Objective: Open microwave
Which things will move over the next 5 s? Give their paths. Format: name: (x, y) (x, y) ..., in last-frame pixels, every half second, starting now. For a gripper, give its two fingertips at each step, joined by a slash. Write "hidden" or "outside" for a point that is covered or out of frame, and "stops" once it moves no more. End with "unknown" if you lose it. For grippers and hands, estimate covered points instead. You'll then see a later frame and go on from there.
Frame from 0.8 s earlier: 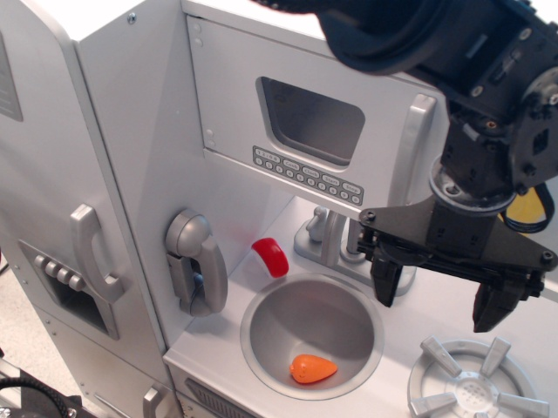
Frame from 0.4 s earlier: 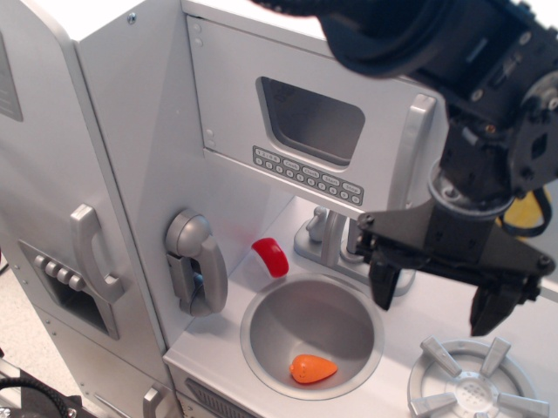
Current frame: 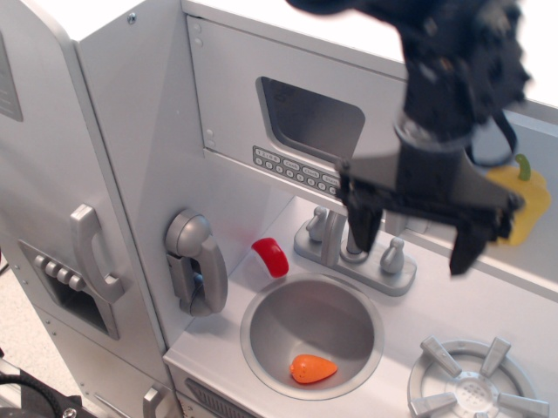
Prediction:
white toy microwave door: (309, 125) (309, 125) (309, 125) (308, 127) (305, 137) (298, 146) (298, 146) (298, 146) (298, 146) (284, 155) (243, 170)
black robot gripper: (362, 252)/(457, 274) (370, 225)/(446, 244) (378, 198)/(434, 213) (381, 181)/(420, 193) (361, 201)/(390, 211) (336, 233)/(390, 252) (416, 314)/(521, 356) (507, 275)/(552, 313) (475, 228)/(542, 266) (400, 200)/(473, 239) (301, 195)/(363, 239)

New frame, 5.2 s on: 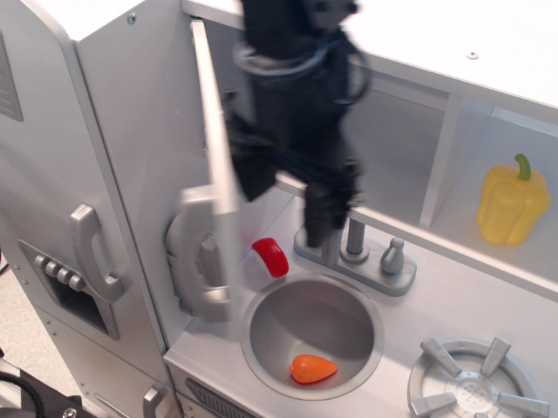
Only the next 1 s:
white toy microwave door: (216, 178) (167, 182) (151, 183)
black robot gripper: (252, 199)/(315, 246) (178, 177)/(239, 216) (162, 159)/(227, 189)

